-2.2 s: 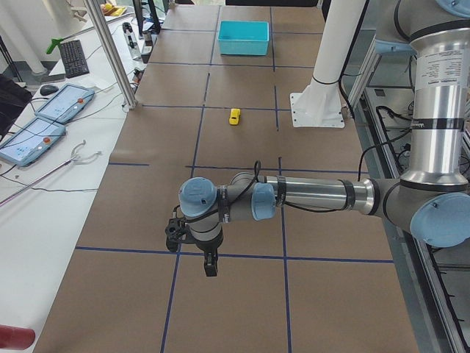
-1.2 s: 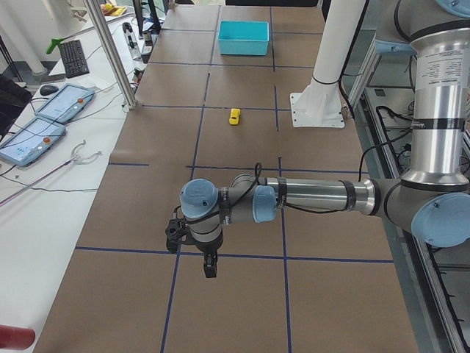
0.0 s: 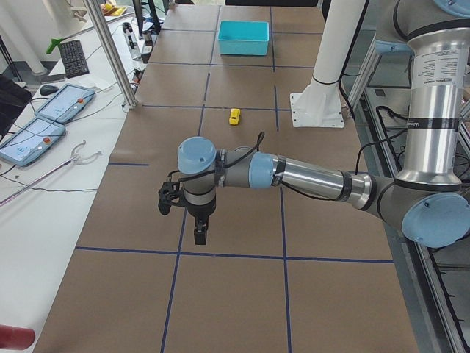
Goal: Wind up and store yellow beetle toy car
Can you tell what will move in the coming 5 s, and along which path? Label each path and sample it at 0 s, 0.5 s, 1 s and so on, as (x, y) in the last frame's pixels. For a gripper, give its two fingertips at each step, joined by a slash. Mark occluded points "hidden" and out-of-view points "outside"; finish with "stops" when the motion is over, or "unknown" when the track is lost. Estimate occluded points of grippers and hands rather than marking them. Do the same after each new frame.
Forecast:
robot's left gripper: (202, 246)/(205, 220) (203, 191)/(213, 172) (213, 149)/(228, 137) (216, 124)/(236, 120) (227, 112)/(246, 112) (228, 110)/(245, 112) (227, 107)/(243, 109) (230, 111)/(246, 113) (229, 112)/(245, 114) stops

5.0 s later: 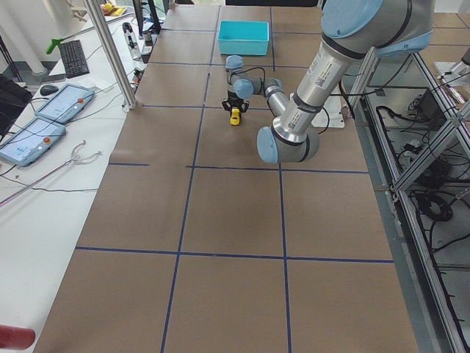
yellow beetle toy car: (235, 117) (233, 115) (232, 113) (231, 112) (231, 112) (232, 115) (233, 118) (234, 121) (233, 123) (230, 126) hidden
robot's left gripper: (230, 115)/(243, 117) (230, 116)/(237, 117) (228, 111)/(236, 113) (228, 110)/(235, 112) (228, 111)/(235, 113) (229, 113)/(237, 115) (231, 116)/(239, 118) (231, 119)/(238, 120) (231, 121)/(238, 123) (228, 123)/(236, 125) (227, 131)/(235, 132)

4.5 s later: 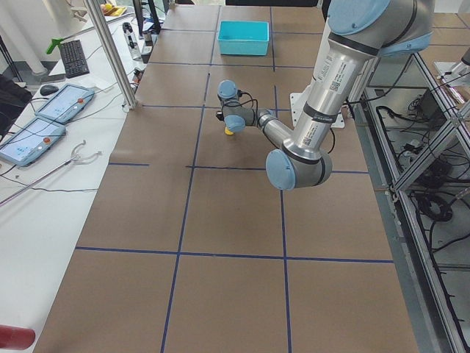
yellow beetle toy car: (230, 126) hidden hidden hidden hidden (241, 99) (246, 76) (248, 63) stops
robot's left gripper: (228, 123)/(236, 125) (227, 131)/(235, 132) (226, 140)/(234, 142) (224, 151)/(235, 153) (216, 153)/(234, 155) (208, 152)/(227, 152) (203, 149)/(222, 143) (189, 159)/(208, 149) (172, 183)/(188, 167) (193, 235)/(201, 211) (210, 262)/(216, 236)
robot's right gripper: (239, 4)/outside (239, 4)/outside (239, 5)/outside (239, 4)/outside (239, 4)/outside (239, 4)/outside (239, 4)/outside (239, 5)/outside (238, 4)/outside (235, 5)/(232, 1) (243, 14)/(235, 12)

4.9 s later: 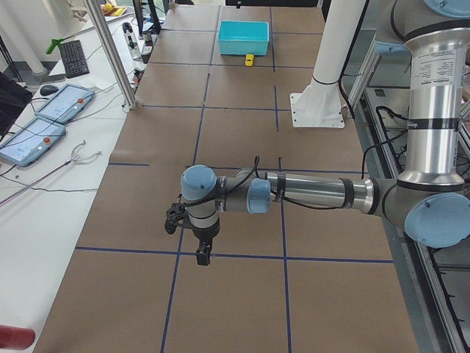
yellow beetle toy car: (249, 60) (249, 60) (249, 60) (249, 60) (249, 60) (249, 60) (248, 55) (247, 48) (246, 39) (244, 27) (242, 31)
robot's left gripper: (209, 262)/(214, 236) (219, 268)/(222, 240) (225, 268)/(226, 240) (223, 262)/(224, 234) (225, 268)/(226, 240) (225, 270)/(227, 242) (225, 270)/(227, 242) (224, 268)/(225, 240) (219, 263)/(222, 236) stops
robot's right gripper: (241, 12)/(233, 10) (251, 26)/(240, 25) (257, 42)/(243, 41) (256, 49)/(242, 47) (256, 58)/(243, 57) (258, 62)/(245, 61) (256, 65)/(249, 65) (254, 60)/(246, 60) (252, 44)/(244, 44) (250, 32)/(242, 32) (248, 36)/(241, 36)

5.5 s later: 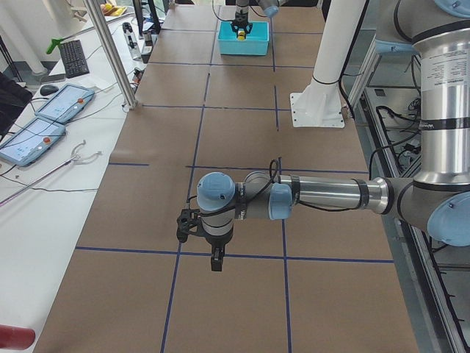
robot's left gripper: (218, 266)/(222, 238) (218, 265)/(221, 238) (218, 265)/(221, 237) (216, 263)/(220, 235) (215, 262)/(219, 235) (215, 262)/(219, 235) (215, 262)/(219, 234) (215, 262)/(218, 234) (212, 261)/(216, 234) (207, 261)/(211, 234) (201, 261)/(206, 233)
robot's right gripper: (247, 41)/(240, 41) (249, 45)/(242, 45) (251, 48)/(244, 48) (254, 48)/(242, 47) (253, 44)/(241, 43) (245, 24)/(235, 22) (239, 10)/(231, 6) (239, 8)/(236, 3) (236, 7)/(239, 1) (241, 7)/(242, 1) (242, 7)/(243, 1)

